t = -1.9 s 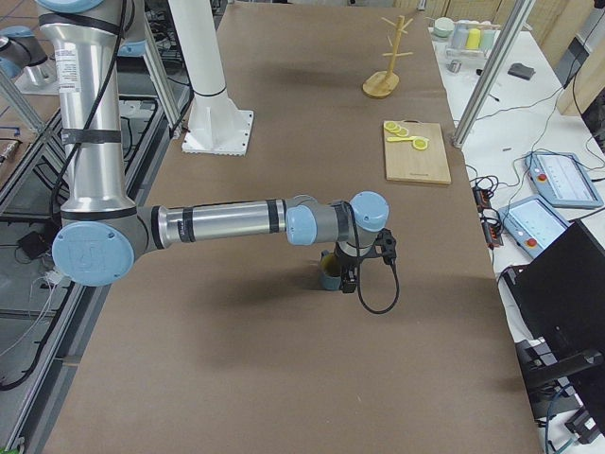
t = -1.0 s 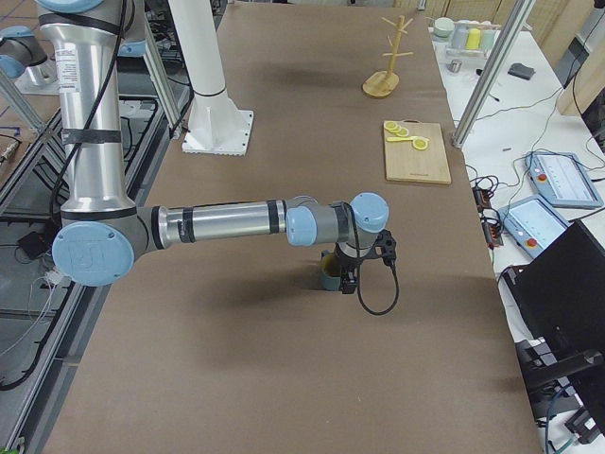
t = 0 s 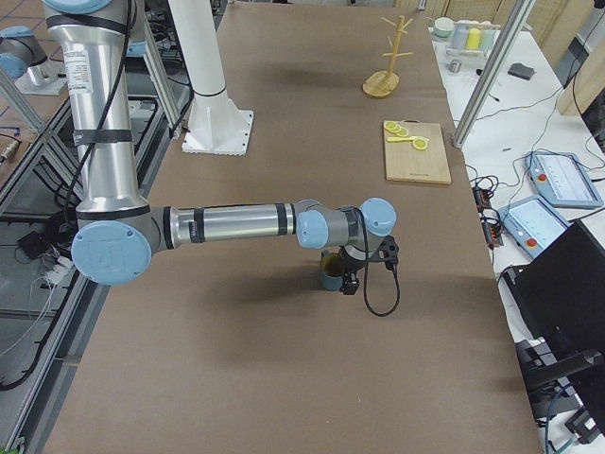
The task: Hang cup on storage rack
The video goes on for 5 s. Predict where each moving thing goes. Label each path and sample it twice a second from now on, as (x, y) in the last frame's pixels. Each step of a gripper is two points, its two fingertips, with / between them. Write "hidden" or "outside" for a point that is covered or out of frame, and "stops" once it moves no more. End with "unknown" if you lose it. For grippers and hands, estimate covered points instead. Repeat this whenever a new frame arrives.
dark teal cup: (331, 271) (331, 270) (332, 268) (335, 255) (344, 202) (348, 157) (338, 133) (331, 118) stops
robot's left gripper: outside/(354, 3) outside/(353, 4) outside/(352, 4) outside/(352, 5) outside/(352, 6) (354, 1)/(351, 8) (355, 3)/(351, 10) (354, 5)/(351, 12) (353, 8)/(349, 14) (347, 16)/(341, 20) (343, 38)/(333, 41)
robot's right gripper: (340, 261)/(343, 290) (336, 267)/(340, 295) (335, 274)/(338, 291) (343, 271)/(344, 272) (360, 215)/(361, 216) (351, 152)/(352, 153) (341, 122)/(342, 123) (333, 123)/(333, 124) (329, 121)/(332, 127) (340, 112)/(347, 129) (354, 134)/(362, 153)

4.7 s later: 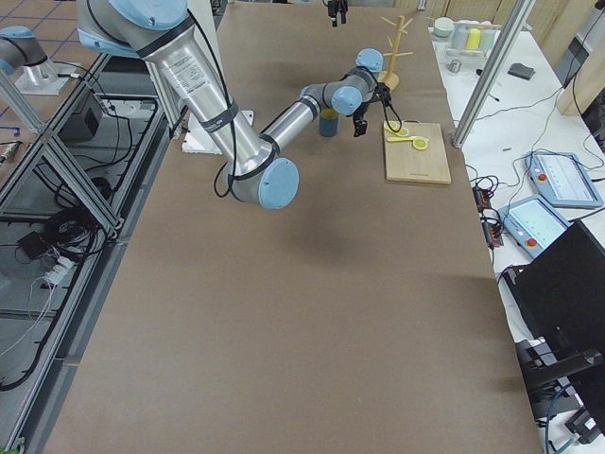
dark teal cup: (328, 121) (328, 121) (328, 121) (328, 121) (328, 121) (328, 121) (328, 120) (331, 112) (349, 90) (375, 62) (390, 50)
robot's left gripper: (344, 24)/(335, 27) (340, 54)/(329, 56) (333, 89)/(320, 93) (325, 102)/(311, 108) (328, 110)/(314, 116) (328, 115)/(316, 120) (326, 118)/(319, 121) (324, 118)/(321, 119) (335, 97)/(333, 97) (363, 66)/(364, 64) (380, 52)/(383, 49)
robot's right gripper: (348, 119)/(356, 137) (357, 147)/(364, 167) (361, 179)/(369, 201) (363, 191)/(371, 214) (363, 191)/(372, 214) (362, 188)/(371, 211) (362, 187)/(371, 210) (361, 187)/(371, 210) (360, 188)/(369, 212) (362, 193)/(370, 218) (364, 209)/(368, 237)

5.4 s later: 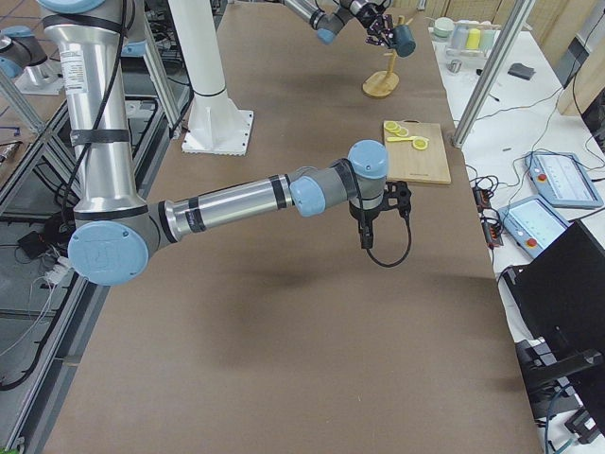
robot's left gripper: (390, 49)/(394, 45) (397, 42)/(400, 38) (399, 39)/(402, 35) (397, 39)/(400, 34) (395, 39)/(398, 35) (395, 40)/(398, 36) (394, 40)/(396, 36) (393, 41)/(396, 35) (389, 43)/(398, 31) (375, 36)/(386, 17) (369, 20)/(374, 6)

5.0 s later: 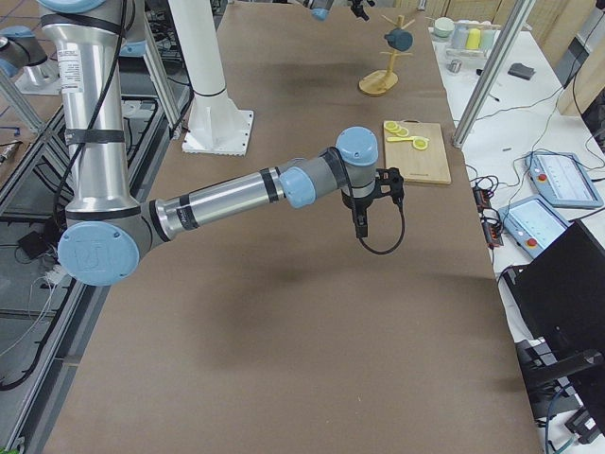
robot's left gripper: (369, 20)/(374, 6) outside outside outside outside/(340, 1) stops
robot's right gripper: (356, 205)/(361, 234) (362, 209)/(366, 238) (366, 233)/(370, 262) (362, 265)/(368, 297) (355, 273)/(359, 305) stops

